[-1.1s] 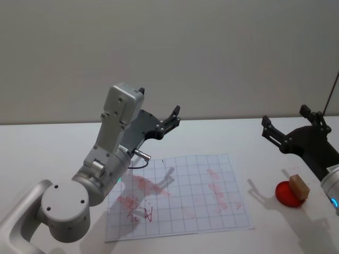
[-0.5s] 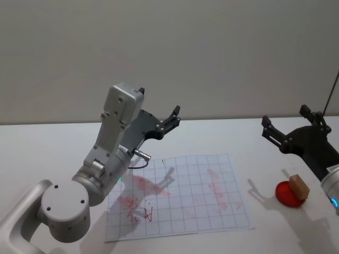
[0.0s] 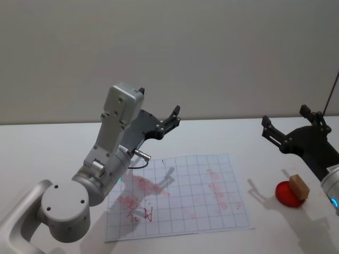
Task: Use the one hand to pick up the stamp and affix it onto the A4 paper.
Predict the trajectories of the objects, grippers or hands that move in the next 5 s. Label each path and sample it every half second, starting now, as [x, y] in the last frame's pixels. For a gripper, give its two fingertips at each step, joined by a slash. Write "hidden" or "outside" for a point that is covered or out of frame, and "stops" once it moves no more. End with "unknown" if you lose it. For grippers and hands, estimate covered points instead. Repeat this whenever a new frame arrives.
wooden stamp: [299, 187] [299, 187] [299, 187] [299, 187] [299, 187] [299, 187] [299, 187] [296, 182] [284, 172] [249, 155] [215, 164]
robot's right gripper: [264, 121]/[300, 110] [270, 125]/[306, 114] [293, 142]/[330, 133] [301, 170]/[338, 160] [297, 189]/[331, 178] [289, 189]/[319, 178] [293, 186]/[309, 180] [297, 185]/[304, 182] [283, 169]/[290, 166] [248, 150]/[255, 147] [213, 164]/[219, 161]

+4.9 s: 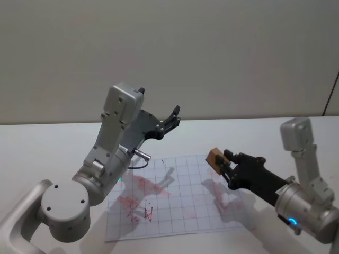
wooden stamp: [218, 161] [204, 179] [200, 189] [201, 192] [202, 164] [236, 126] [282, 135] [301, 159] [301, 174] [298, 184] [298, 186]
robot's right gripper: [218, 160]/[224, 156] [203, 177]/[208, 174] [199, 189]/[204, 185] [200, 196]/[205, 192] [199, 170]/[205, 166] [235, 120]/[241, 117] [285, 133]/[292, 131] [302, 164]/[309, 161] [300, 175]/[307, 172] [295, 185]/[302, 181] [289, 190]/[304, 182]

